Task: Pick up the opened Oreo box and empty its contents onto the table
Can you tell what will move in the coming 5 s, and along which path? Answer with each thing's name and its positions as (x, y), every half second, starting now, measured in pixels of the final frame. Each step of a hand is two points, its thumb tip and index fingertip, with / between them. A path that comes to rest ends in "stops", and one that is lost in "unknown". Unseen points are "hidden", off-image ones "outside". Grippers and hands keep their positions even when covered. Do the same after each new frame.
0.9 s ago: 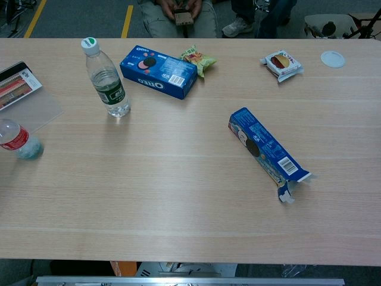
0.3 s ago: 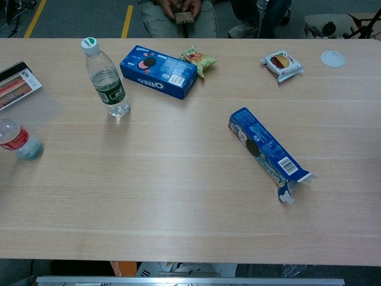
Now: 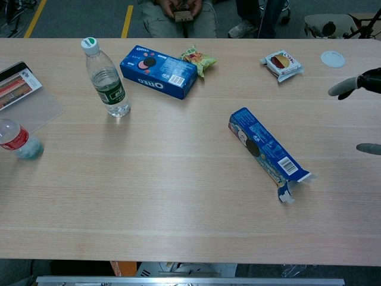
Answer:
opened long blue Oreo box: (267, 152) (267, 152) (267, 152) (269, 142) (276, 130) (276, 130) (276, 130) (276, 130) (271, 132) (240, 123) (201, 106)
five-fingered robot hand: (357, 147)/(329, 93) (297, 208)/(252, 170) (305, 218)/(262, 185) (313, 191)/(277, 158) (320, 156)/(289, 122) (298, 136)/(270, 98) (269, 136)/(245, 98) (259, 136)/(239, 104) (245, 139)/(235, 114) (218, 130)/(209, 101) (190, 105)/(182, 67)
human hand on the right: (189, 7)/(193, 16) (188, 8)/(193, 16) (189, 7)/(195, 15) (193, 8)/(198, 16) (196, 12)/(198, 20) (195, 13)/(198, 20) (193, 13)/(198, 20) (195, 13)/(199, 21) (194, 12)/(198, 21) (192, 9)/(196, 18) (194, 12)/(199, 20)

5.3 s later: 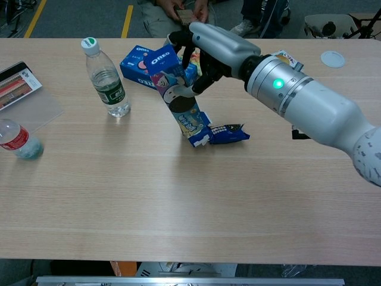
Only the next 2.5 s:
opened long blue Oreo box: (178, 95) (187, 73) (230, 95) (258, 106) (272, 112) (270, 125)
small blue Oreo packet: (227, 134) (229, 131) (229, 130) (232, 139) (235, 145) (235, 145)
small handheld controller: (186, 17) (177, 15) (165, 27) (175, 31) (189, 36) (188, 30)
five-fingered robot hand: (174, 90)/(166, 46) (189, 70)/(182, 23) (249, 98)/(232, 73) (291, 108)/(272, 83) (325, 108)/(298, 64) (355, 97)/(333, 36)
human hand on the left: (183, 8)/(179, 20) (177, 11)/(170, 22) (166, 16)/(157, 24) (175, 21)/(166, 32) (185, 29)/(180, 38) (177, 29)/(174, 35)
human hand on the right: (195, 14)/(201, 21) (192, 7)/(196, 16) (169, 29)/(175, 37) (182, 32)/(188, 38) (201, 36)/(208, 38) (200, 27)/(202, 36)

